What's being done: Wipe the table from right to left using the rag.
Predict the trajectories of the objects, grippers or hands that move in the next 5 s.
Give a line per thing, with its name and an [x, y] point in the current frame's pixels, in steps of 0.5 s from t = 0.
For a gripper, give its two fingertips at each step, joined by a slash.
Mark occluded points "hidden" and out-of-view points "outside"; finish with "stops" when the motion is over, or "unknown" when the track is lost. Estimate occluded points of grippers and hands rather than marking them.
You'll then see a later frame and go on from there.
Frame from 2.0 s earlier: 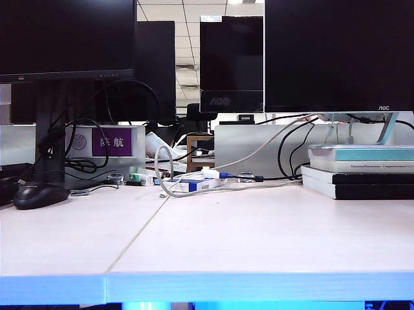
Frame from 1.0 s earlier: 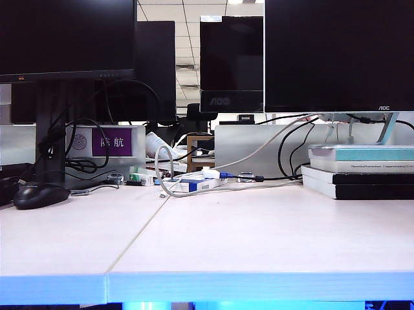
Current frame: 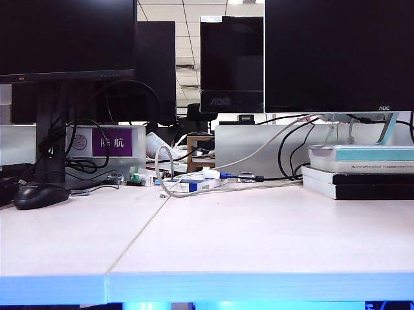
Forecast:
blue rag: hidden hidden [413, 208] [402, 219] [376, 221] [337, 222] [290, 222] [257, 223] [217, 225] [182, 225] [153, 226]
robot's right gripper: outside outside outside outside [393, 227]/[394, 227] [328, 226]/[329, 226] [275, 223]/[275, 223] [241, 224]/[241, 224] [204, 229]/[205, 229] [172, 228]/[173, 228] [141, 229]/[142, 229]

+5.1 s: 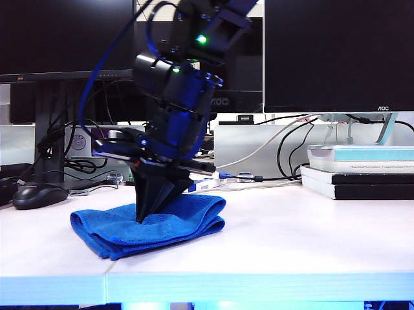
blue rag: [146, 226] [103, 226] [76, 227] [54, 228] [41, 227] [31, 223] [19, 221] [14, 221] [14, 221] [20, 224] [22, 221]
robot's right gripper: [136, 229]/[137, 229] [98, 228]/[99, 228] [68, 229]/[69, 229] [31, 233]/[32, 233] [7, 232]/[8, 232] outside outside outside outside outside outside

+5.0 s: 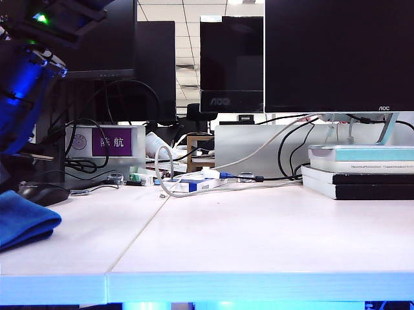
blue rag: [23, 220] [25, 218] [28, 216] [30, 216] [31, 216] [31, 216] [31, 216] [31, 216] [33, 218] [29, 212] [33, 219]
robot's right gripper: outside outside outside/[12, 188] outside/[15, 189] outside/[17, 189] outside/[21, 188] outside/[20, 189] outside/[20, 190] outside/[24, 192] outside/[23, 165] outside/[24, 123]

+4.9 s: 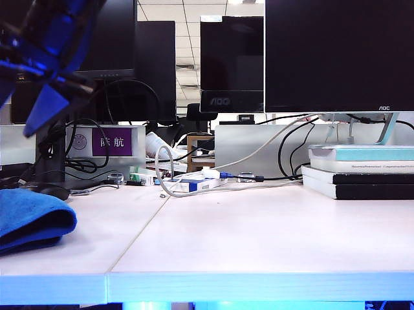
robot's right gripper: outside/[24, 135] [54, 50]/[55, 50] outside outside outside outside outside outside [413, 30]/[413, 30] stops

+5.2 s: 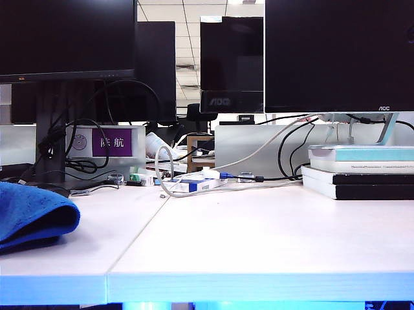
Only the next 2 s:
robot's right gripper: [413, 30]/[413, 30] [413, 30]/[413, 30] outside outside outside

